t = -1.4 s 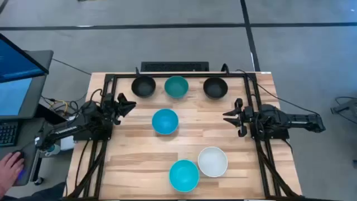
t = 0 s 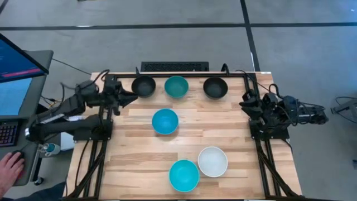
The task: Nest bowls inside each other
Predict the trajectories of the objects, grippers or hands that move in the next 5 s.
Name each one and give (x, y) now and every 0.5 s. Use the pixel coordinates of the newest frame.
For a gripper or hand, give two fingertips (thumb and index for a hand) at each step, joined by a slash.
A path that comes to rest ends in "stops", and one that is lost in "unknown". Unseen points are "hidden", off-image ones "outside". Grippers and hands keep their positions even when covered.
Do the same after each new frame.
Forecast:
black bowl: (215, 88) (215, 88) (215, 88) (215, 88) (215, 88) (215, 88) (214, 87) (211, 88) (194, 99) (169, 108) (167, 123)
human hand: (11, 154)/(20, 152) (11, 154)/(20, 152) (11, 154)/(20, 152) (10, 154)/(19, 153) (9, 155)/(18, 155) (6, 168)/(16, 169) outside outside outside outside outside
robot's left gripper: (140, 94)/(140, 96) (147, 89)/(146, 91) (154, 86)/(155, 89) (158, 87)/(158, 90) (157, 78)/(158, 81) (167, 77)/(167, 80) (166, 74)/(167, 77) (163, 75)/(164, 78) (149, 71)/(150, 74) (142, 69)/(143, 72) (140, 71)/(142, 73)
robot's right gripper: (241, 108)/(238, 104) (233, 110)/(231, 106) (229, 98)/(230, 94) (216, 95)/(217, 91) (210, 97)/(211, 94) (208, 97)/(209, 95) (206, 99)/(207, 97) (207, 98)/(207, 98) (189, 112)/(189, 112) (168, 124)/(168, 123) (168, 136)/(168, 136)

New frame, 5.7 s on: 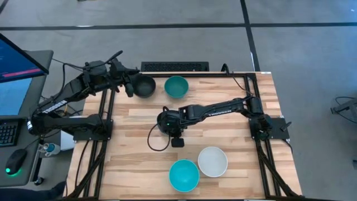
robot's left gripper: (140, 71)/(142, 73) (140, 71)/(142, 73) (141, 71)/(142, 74) (141, 71)/(142, 74) (140, 71)/(142, 73) (151, 77)/(152, 79) (165, 82)/(166, 84) (168, 86)/(170, 87) (165, 81)/(167, 82) (164, 82)/(165, 83) (169, 88)/(171, 89)
robot's right gripper: (170, 135)/(170, 133) (174, 132)/(174, 132) (173, 135)/(173, 130) (173, 133)/(174, 126) (176, 131)/(175, 126) (174, 103)/(174, 99) (174, 91)/(175, 88) (168, 79)/(169, 76) stops

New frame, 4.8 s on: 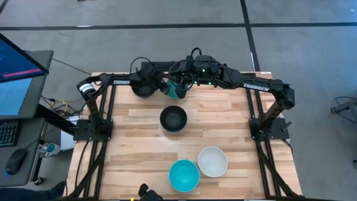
dark green bowl: (176, 87) (178, 91) (179, 95) (174, 100) (168, 110) (169, 116) (170, 117) (172, 118) stops
robot's left gripper: (166, 87)/(168, 88) (171, 89)/(171, 89) (174, 86)/(174, 86) (170, 92)/(170, 92) (166, 99)/(166, 99) (168, 104)/(168, 104) (168, 106)/(168, 106) (168, 109)/(168, 109) (165, 110)/(165, 110) (167, 111)/(168, 111) (167, 110)/(169, 112)
robot's right gripper: (167, 77)/(169, 74) (168, 78)/(169, 74) (168, 78)/(169, 74) (171, 85)/(172, 82) (184, 90)/(185, 87) (193, 103)/(193, 100) (207, 111)/(207, 108) (208, 116)/(208, 114) stops

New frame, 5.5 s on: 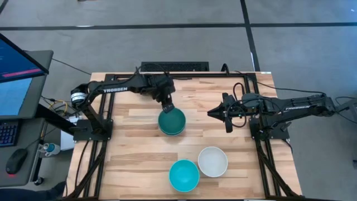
black bowl: (147, 85) (147, 85) (147, 85) (147, 85) (146, 85) (145, 86) (144, 88) (147, 89) (153, 93) (165, 103) (168, 111)
robot's left gripper: (170, 102)/(171, 104) (163, 96)/(165, 99) (158, 89)/(160, 92) (153, 85)/(155, 87) (151, 91)/(154, 93) (152, 92)/(154, 94) (153, 95)/(153, 95) (154, 99)/(154, 99) (160, 105)/(160, 105) (172, 115)/(172, 115) (181, 129)/(181, 129)
robot's right gripper: (207, 115)/(207, 112) (207, 111)/(207, 108) (202, 101)/(203, 99) (189, 99)/(189, 97) (184, 99)/(185, 96) (184, 98)/(185, 96) (184, 98)/(185, 96) (186, 100)/(186, 98) (196, 103)/(197, 101) (206, 113)/(206, 110) (216, 115)/(216, 113)

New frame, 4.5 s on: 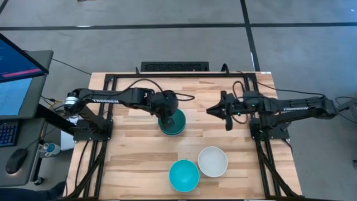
black bowl: (165, 103) (168, 111) (171, 118) stops
robot's left gripper: (172, 115)/(172, 115) (181, 129)/(181, 129) (176, 130)/(176, 130) (175, 131)/(176, 132) (177, 127)/(177, 129) (180, 123)/(181, 125) (178, 124)/(178, 125) (180, 125)/(180, 126) (178, 128)/(179, 128) (185, 128)/(186, 128) (202, 131)/(202, 131)
robot's right gripper: (206, 113)/(206, 110) (216, 115)/(216, 113) (216, 116)/(216, 114) (216, 116)/(216, 114) (217, 118)/(216, 116) (218, 121)/(217, 119) (218, 121)/(217, 119) (218, 121)/(217, 119) (218, 121)/(217, 119) (218, 123)/(217, 121) (225, 142)/(224, 140)

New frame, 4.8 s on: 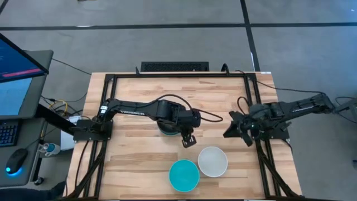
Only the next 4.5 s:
white bowl: (213, 162) (213, 162) (213, 162) (213, 162) (213, 162) (214, 162) (213, 157) (210, 150) (207, 141) (204, 131)
human hand: outside outside outside outside outside (7, 171)/(17, 173) (9, 163)/(19, 164) (12, 153)/(21, 152) stops
robot's left gripper: (192, 131)/(192, 132) (205, 134)/(205, 135) (209, 135)/(208, 135) (208, 134)/(208, 135) (208, 133)/(208, 133) (208, 131)/(208, 131) (208, 131)/(208, 131) (202, 121)/(202, 121) (186, 107)/(186, 107) (171, 95)/(171, 96)
robot's right gripper: (224, 137)/(223, 135) (224, 151)/(224, 148) (220, 154)/(219, 152) (217, 153)/(217, 151) (219, 148)/(219, 146) (219, 150)/(219, 148) (214, 153)/(215, 151) (210, 142)/(210, 142) (206, 117)/(206, 117) (203, 114)/(203, 114)

